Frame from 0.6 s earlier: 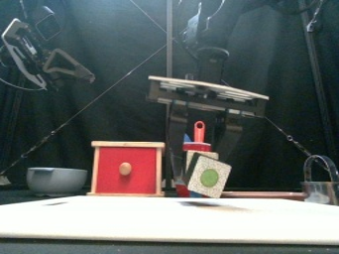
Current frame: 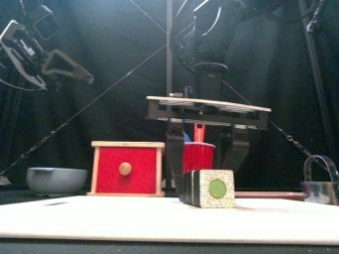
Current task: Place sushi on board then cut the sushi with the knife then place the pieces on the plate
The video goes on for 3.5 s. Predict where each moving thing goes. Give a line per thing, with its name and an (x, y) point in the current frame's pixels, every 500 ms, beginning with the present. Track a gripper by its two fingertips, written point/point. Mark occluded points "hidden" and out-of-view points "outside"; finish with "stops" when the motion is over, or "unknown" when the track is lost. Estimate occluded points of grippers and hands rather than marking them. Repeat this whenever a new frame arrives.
robot's left gripper: (87, 75)/(87, 75) (86, 77)/(86, 77) (85, 80)/(85, 79) (85, 82)/(85, 81) (88, 85)/(88, 85) (90, 89)/(90, 89) (89, 94)/(89, 93) (87, 96)/(87, 96)
robot's right gripper: (171, 178)/(216, 183) (166, 146)/(207, 152) (178, 82)/(205, 92) (194, 77)/(209, 88) (199, 101)/(204, 111) (186, 115)/(190, 125) (191, 123)/(195, 134) (191, 128)/(195, 139)

